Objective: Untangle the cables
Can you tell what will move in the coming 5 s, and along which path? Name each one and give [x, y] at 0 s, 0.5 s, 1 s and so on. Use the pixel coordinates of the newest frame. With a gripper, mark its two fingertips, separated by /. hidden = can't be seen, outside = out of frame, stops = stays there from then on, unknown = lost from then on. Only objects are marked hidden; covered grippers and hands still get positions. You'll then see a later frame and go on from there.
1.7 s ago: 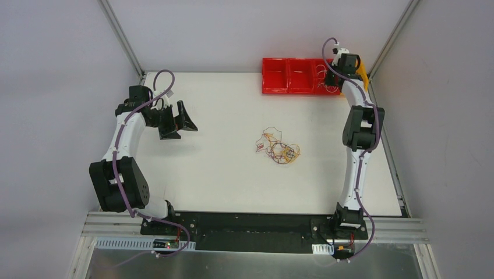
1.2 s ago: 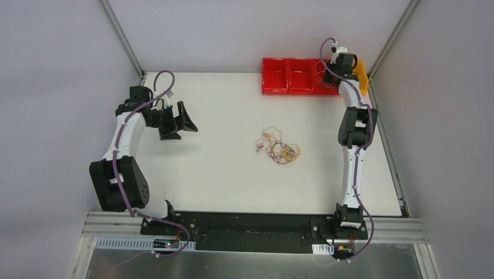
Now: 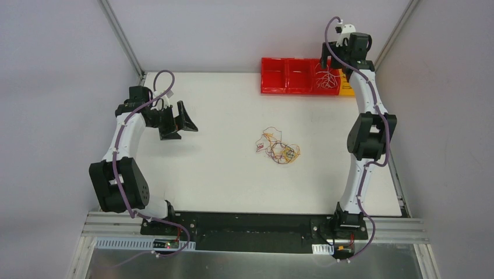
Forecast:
red cable: [269, 141] [269, 141] [253, 132] [227, 116] [205, 97] [170, 68] [137, 63] [107, 70] [179, 85] [231, 120] [249, 137]
red cable: [279, 150] [279, 150] [275, 145] [270, 137] [266, 133] [254, 122] [254, 124] [287, 143] [273, 144] stops
yellow cable: [280, 148] [280, 148] [282, 148] [284, 149] [289, 151] [291, 152] [297, 154] [307, 158] [280, 159] [273, 160] [273, 160]
yellow cable: [288, 153] [288, 153] [289, 153] [291, 153] [297, 153] [299, 153] [304, 153] [316, 154] [296, 153] [293, 150] [293, 150]
dark blue cable: [285, 153] [285, 153] [287, 154] [290, 157] [294, 158] [297, 159] [303, 159] [313, 161] [291, 162] stops
robot's left gripper: [182, 136]/[198, 129] [227, 138]/[239, 139] [255, 147]/[264, 146] [231, 119]/[232, 119] [176, 79]/[177, 79] [120, 30]/[120, 29] [95, 36]/[96, 35] [89, 50]/[90, 50] [165, 64]/[165, 64] [235, 103]/[235, 103] [250, 113]/[250, 113]
robot's right gripper: [320, 61]/[338, 59] [293, 119]/[308, 117] [282, 146]/[295, 147] [294, 153]/[294, 153] [303, 154]/[303, 154] [304, 154]/[304, 154] [309, 155]/[309, 155] [320, 156]/[320, 156] [289, 150]/[298, 147] [264, 121]/[277, 115] [245, 130]/[256, 120]

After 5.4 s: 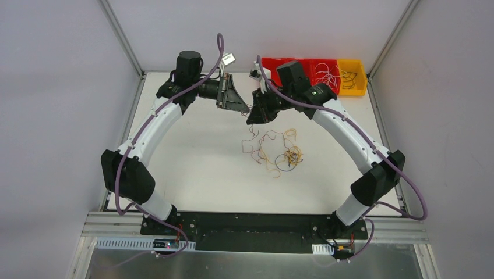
red cable: [250, 133] [261, 115] [289, 95] [296, 53] [298, 63] [299, 70] [299, 75] stops
robot's left gripper: [251, 109]/[251, 108] [233, 96]/[233, 96] [212, 97]/[226, 95] [210, 104]/[224, 103] [208, 106]/[223, 103] [208, 106]/[223, 103] [209, 107]/[223, 104] [255, 128]/[266, 129] [267, 139]/[277, 140] [265, 138]/[276, 140] [244, 125]/[257, 126]
robot's right gripper: [247, 122]/[248, 121] [262, 111]/[262, 111] [289, 80]/[289, 80] [297, 53]/[297, 53] [298, 66]/[298, 66] [297, 80]/[302, 78] [299, 58]/[316, 54] [295, 133]/[310, 133] [292, 151]/[304, 153] [287, 139]/[296, 140] [287, 145]/[288, 145]

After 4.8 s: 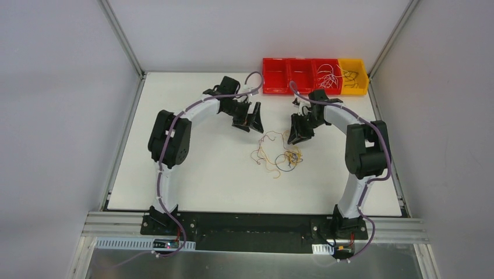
red cable: [269, 144] [267, 144] [264, 129] [260, 114] [257, 101] [256, 102] [264, 106] [262, 106] [257, 105] [331, 64] [326, 80]
yellow cable: [273, 160] [270, 160] [258, 153] [246, 146] [237, 140] [247, 137] [264, 138] [258, 136] [243, 132] [236, 129] [218, 127]
yellow cable: [293, 150] [288, 150] [279, 131] [270, 111] [262, 95] [262, 95] [270, 105] [273, 99] [273, 87] [299, 73] [301, 86]
dark blue cable: [287, 161] [281, 157] [269, 143] [257, 129] [247, 117] [247, 118] [263, 130] [261, 127] [250, 118] [266, 105] [281, 115]
robot's left gripper: [251, 130]/[264, 132] [232, 119]/[245, 126] [249, 116]/[261, 133] [249, 117]/[257, 125] [224, 145]/[225, 146] [221, 133]/[229, 142] [246, 118]/[253, 132] [250, 127]/[256, 139] [240, 142]/[241, 142] [204, 154]/[205, 154] [168, 162]/[168, 162]
robot's right gripper: [288, 143]/[292, 143] [281, 138]/[281, 138] [263, 110]/[263, 110] [257, 93]/[257, 93] [288, 55]/[288, 55] [286, 59]/[286, 59] [269, 74]/[269, 74] [266, 73]/[266, 73] [284, 52]/[284, 52] [346, 21]/[346, 21] [371, 16]/[371, 16]

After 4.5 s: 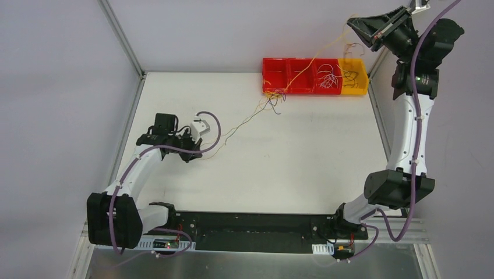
red cable: [340, 60] [325, 82] [310, 104] [272, 125] [250, 142] [243, 145] stops
yellow cable: [236, 129] [216, 127] [196, 126] [210, 122] [233, 126] [242, 129] [264, 97] [291, 55] [285, 61] [280, 59] [279, 61]
yellow cable: [302, 72] [301, 87] [300, 101] [270, 134] [247, 160] [240, 167] stops
dark blue cable: [268, 104] [282, 116] [297, 128] [260, 152] [230, 162] [221, 165] stops
robot's left gripper: [202, 154]/[202, 155] [166, 163]/[167, 163] [168, 138]/[169, 138] [204, 113]/[204, 113] [237, 122]/[237, 122] [242, 119]/[242, 119] [200, 95]/[217, 99] [196, 105]/[214, 108] [196, 113]/[214, 116] stops
robot's right gripper: [349, 20]/[349, 20] [372, 15]/[372, 15] [333, 45]/[333, 45] [269, 120]/[281, 122] [241, 130]/[249, 116] [239, 128]/[239, 128] [270, 86]/[270, 86] [294, 33]/[294, 33] [285, 42]/[285, 42] [281, 26]/[281, 26] [277, 35]/[277, 35]

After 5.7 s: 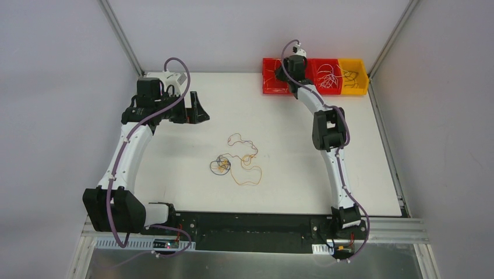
red cable: [243, 145] [243, 145] [243, 145] [243, 145] [243, 145] [242, 145] [238, 149] [234, 156] [242, 167] stops
yellow cable: [240, 167] [240, 167] [240, 167] [240, 167] [240, 167] [240, 166] [235, 152] [238, 153] [245, 163] [245, 164] [243, 160]
dark blue cable: [221, 165] [221, 165] [221, 165] [221, 165] [221, 164] [221, 162] [223, 138] [229, 137] [234, 144] stops
robot's left gripper: [191, 115]/[209, 117] [192, 116]/[210, 118] [201, 134]/[215, 132] [217, 161]/[224, 160] [217, 164]/[222, 162] [220, 164]/[221, 164] [219, 141]/[219, 141] [227, 141]/[227, 142] [231, 148]/[232, 148] [233, 149]/[233, 149] [231, 145]/[231, 145]
robot's right gripper: [275, 71]/[275, 71] [267, 71]/[280, 75] [268, 67]/[286, 65] [249, 147]/[261, 145] [240, 165]/[249, 163] [246, 167]/[250, 166] [267, 165]/[272, 162] [245, 128]/[251, 122] [244, 139]/[248, 133] [240, 148]/[242, 143] [246, 146]/[246, 146]

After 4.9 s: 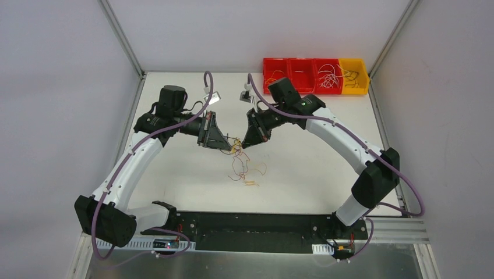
red cable: [239, 166] [239, 167] [243, 167] [246, 169] [246, 178] [251, 171] [258, 166] [257, 174] [255, 186] [256, 166] [255, 163]
yellow cable: [243, 160] [243, 161] [248, 166] [252, 164] [251, 171] [260, 161] [269, 153] [260, 164] [255, 171] [252, 157] [258, 151]
dark blue cable: [232, 144] [232, 144] [234, 145] [245, 144] [242, 155] [251, 143] [260, 136] [249, 155] [245, 156] [242, 149] [240, 127]
robot's left gripper: [232, 146]/[232, 146] [232, 148]/[232, 148] [236, 151]/[236, 151] [208, 118]/[214, 127] [239, 142]/[240, 155] [236, 145]/[236, 146] [216, 126]/[216, 126] [237, 135]/[241, 144] [247, 147]/[247, 147] [245, 142]/[245, 143] [247, 136]/[247, 136]
robot's right gripper: [243, 146]/[243, 146] [251, 146]/[256, 136] [239, 151]/[239, 149] [251, 151]/[251, 151] [247, 162]/[247, 162] [255, 146]/[255, 146] [279, 137]/[279, 137] [263, 157]/[263, 157] [258, 158]/[258, 158] [255, 145]/[262, 138] [252, 139]/[255, 137]

